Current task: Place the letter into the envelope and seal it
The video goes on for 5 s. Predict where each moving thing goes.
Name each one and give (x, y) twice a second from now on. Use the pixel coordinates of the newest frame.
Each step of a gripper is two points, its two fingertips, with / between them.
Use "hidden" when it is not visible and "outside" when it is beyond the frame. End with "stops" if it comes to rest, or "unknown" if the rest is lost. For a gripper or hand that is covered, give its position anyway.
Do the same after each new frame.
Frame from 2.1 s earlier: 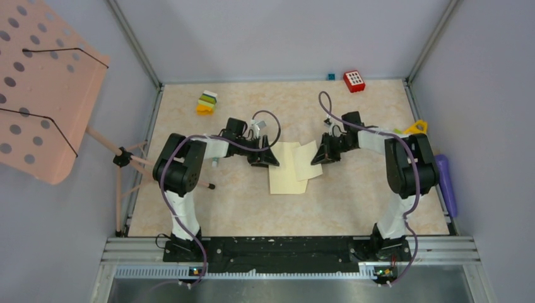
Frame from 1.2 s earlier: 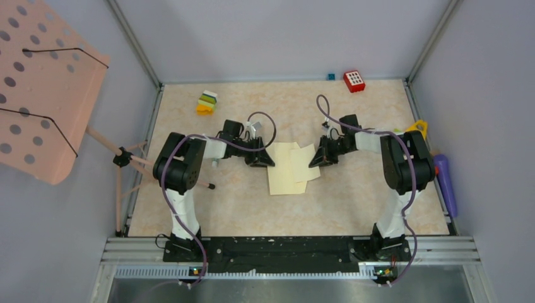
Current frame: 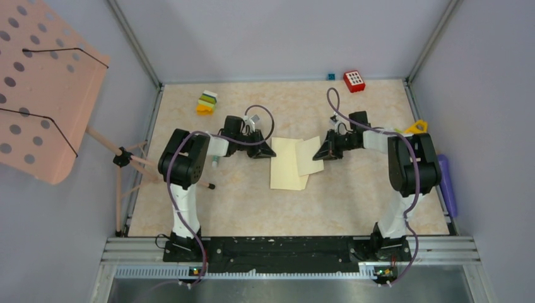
robot's right gripper: (313, 159)/(313, 159) (313, 161)/(313, 161) (314, 163)/(314, 163) (314, 162)/(314, 162) (314, 164)/(314, 164) (312, 167)/(312, 167) (311, 169)/(311, 169) (310, 169)/(310, 169) (310, 166)/(310, 166) stops

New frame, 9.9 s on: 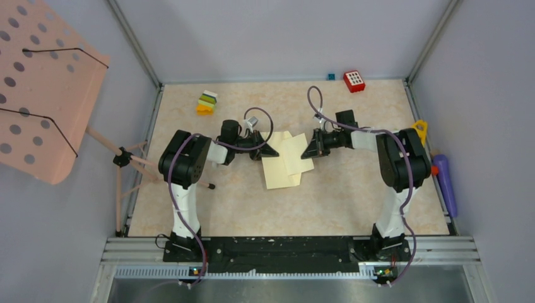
cream envelope: (283, 159) (281, 160) (282, 160) (281, 161) (280, 161) (289, 159) (289, 158) (293, 159) (297, 157) stops
folded cream letter: (297, 154) (295, 156) (290, 156) (287, 158) (286, 159) (296, 157) (295, 157) (298, 156) (302, 154) stops
robot's left gripper: (279, 155)/(279, 154) (278, 155)/(279, 154) (278, 155)/(279, 155) (278, 156)/(279, 155) (278, 157)/(280, 153) (271, 153)/(281, 146) (272, 153)/(285, 147) (273, 153)/(289, 149) stops
robot's right gripper: (301, 157)/(301, 157) (298, 159)/(298, 159) (293, 161)/(294, 161) (290, 163)/(290, 163) (289, 163)/(289, 163) (298, 162)/(298, 162) (298, 160)/(298, 161) (298, 160)/(301, 161) (300, 157)/(305, 158) stops

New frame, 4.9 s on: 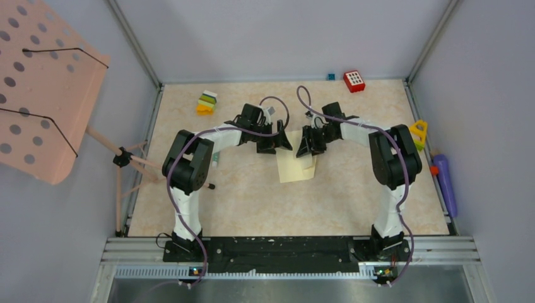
robot's right gripper: (296, 156)/(302, 157) (299, 159)/(305, 159) (299, 159)/(305, 159) (299, 159)/(305, 159) (299, 159)/(305, 159) (305, 152)/(312, 151) (308, 153)/(313, 151) (307, 153)/(312, 151) (303, 154)/(308, 152) stops

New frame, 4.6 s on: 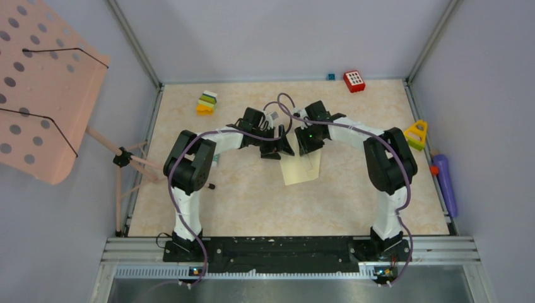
robot's left gripper: (280, 158)/(294, 154) (279, 158)/(292, 153) (273, 154)/(287, 150) (268, 152)/(282, 147) (270, 154)/(285, 150) stops
robot's right gripper: (300, 155)/(305, 152) (300, 152)/(306, 150) (298, 151)/(305, 149) (296, 150)/(303, 148) (296, 151)/(303, 148) (294, 151)/(301, 149) (292, 152)/(299, 151) (291, 152)/(298, 151) (292, 152)/(299, 150) (293, 146)/(301, 144) (291, 145)/(299, 144)

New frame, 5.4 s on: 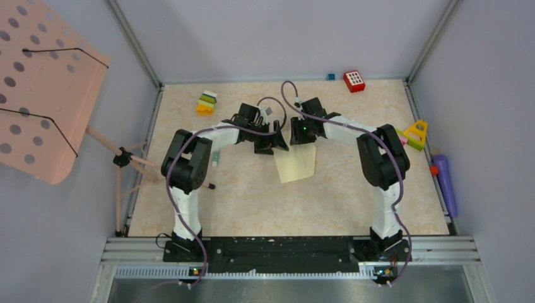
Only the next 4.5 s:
robot's left gripper: (274, 153)/(288, 149) (274, 153)/(288, 149) (274, 153)/(289, 149) (275, 154)/(289, 150) (275, 154)/(290, 150) (268, 142)/(282, 139) (222, 124)/(242, 130) (201, 154)/(220, 158) (212, 162)/(217, 163) (220, 160)/(222, 160)
robot's right gripper: (290, 144)/(297, 143) (290, 144)/(298, 143) (292, 140)/(299, 139) (296, 152)/(303, 151) (295, 154)/(302, 153) (307, 131)/(314, 129) (309, 143)/(317, 136) (308, 144)/(316, 136) (309, 143)/(317, 135) (315, 146)/(326, 142)

